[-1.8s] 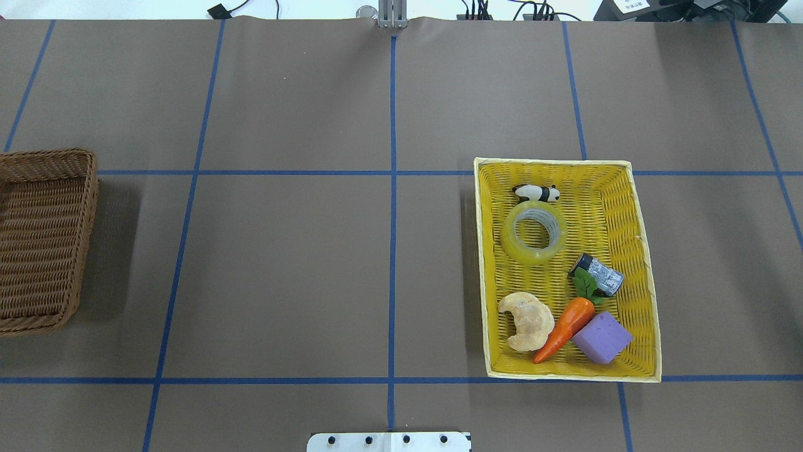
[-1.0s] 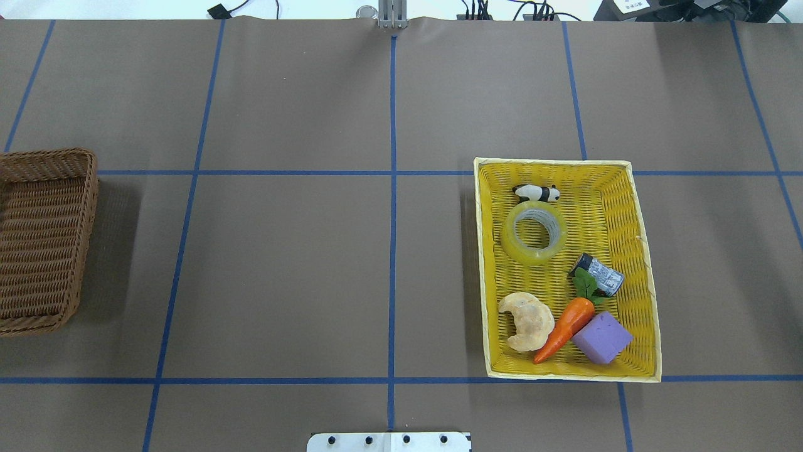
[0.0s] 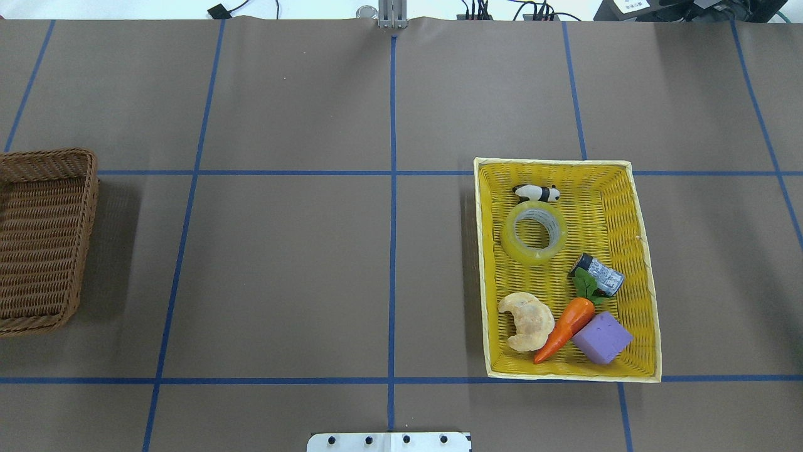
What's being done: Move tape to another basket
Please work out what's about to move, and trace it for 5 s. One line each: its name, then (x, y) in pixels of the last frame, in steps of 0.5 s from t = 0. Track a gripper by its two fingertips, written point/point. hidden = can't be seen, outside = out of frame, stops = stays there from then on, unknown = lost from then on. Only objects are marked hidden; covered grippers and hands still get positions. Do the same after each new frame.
yellow tape roll: (533, 232) (533, 232) (533, 232) (533, 232) (533, 232) (533, 232) (533, 232) (533, 232) (532, 230) (522, 213) (512, 196)
robot's right gripper: outside outside outside (791, 181)/outside (697, 184)/(743, 178) (604, 218)/(647, 209) (553, 234)/(591, 223) (542, 238)/(576, 227) (542, 237)/(565, 229) (550, 222)/(559, 220) (544, 196)/(553, 195)

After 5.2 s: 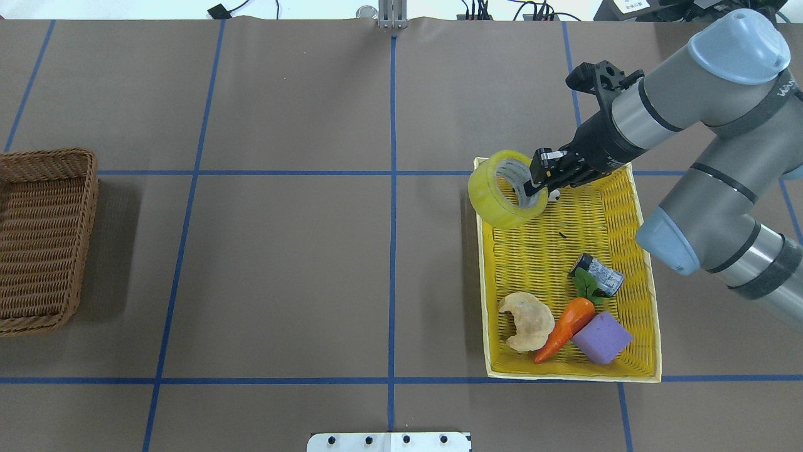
yellow tape roll: (508, 190) (453, 194) (398, 198) (360, 202) (342, 208) (333, 211) (329, 210) (318, 216) (304, 228) (299, 241) (299, 242)
robot's left gripper: outside outside outside (31, 115)/(59, 93) (129, 125)/(160, 115) (160, 149)/(189, 144) (191, 172)/(212, 143) (216, 182)/(219, 132) (263, 201)/(255, 143) (285, 222)/(279, 169) (288, 228)/(283, 182)
robot's right gripper: (527, 192)/(537, 193) (485, 188)/(494, 192) (426, 202)/(434, 208) (366, 222)/(375, 229) (354, 226)/(363, 233) (354, 226)/(362, 233) (349, 226)/(357, 234) (336, 229)/(342, 238) (318, 249)/(323, 258) (314, 260)/(319, 269) (314, 260)/(319, 269)

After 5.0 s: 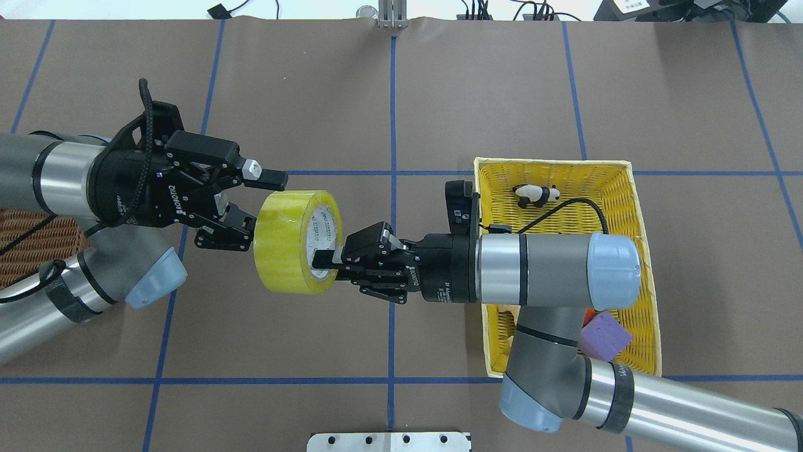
yellow tape roll: (299, 242) (299, 242) (285, 241) (244, 204) (187, 156) (140, 116) (61, 99) (36, 135) (21, 182) (15, 216) (22, 221)
robot's left gripper: (289, 227)/(284, 184) (290, 218)/(288, 202) (285, 218)/(283, 204) (248, 183)/(244, 169) (189, 140)/(186, 130) (149, 108)/(151, 101) (85, 91)/(92, 87) (16, 148)/(26, 148) (12, 207)/(23, 208) (34, 216)/(45, 217) (42, 223)/(53, 224)
robot's right gripper: (314, 260)/(319, 269) (312, 257)/(321, 272) (323, 240)/(342, 278) (379, 194)/(397, 231) (441, 144)/(468, 168) (519, 104)/(554, 120) (605, 121)/(645, 123) (703, 151)/(744, 139) (749, 167)/(790, 150) stops

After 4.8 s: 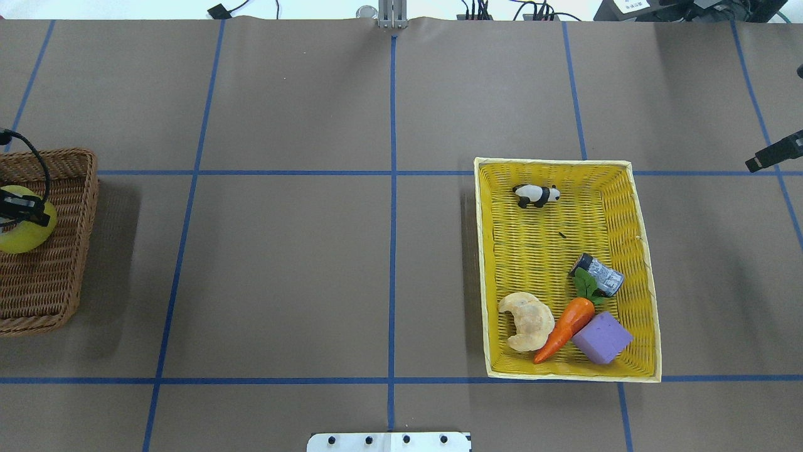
robot's left gripper: (42, 221)/(52, 222) (41, 224)/(53, 225) (33, 223)/(59, 225) outside/(28, 190) outside outside outside outside outside outside outside
robot's right gripper: (750, 166)/(790, 150) (747, 167)/(787, 151) (746, 166)/(787, 151) (750, 163)/(791, 147) (791, 147)/outside outside outside outside outside outside outside

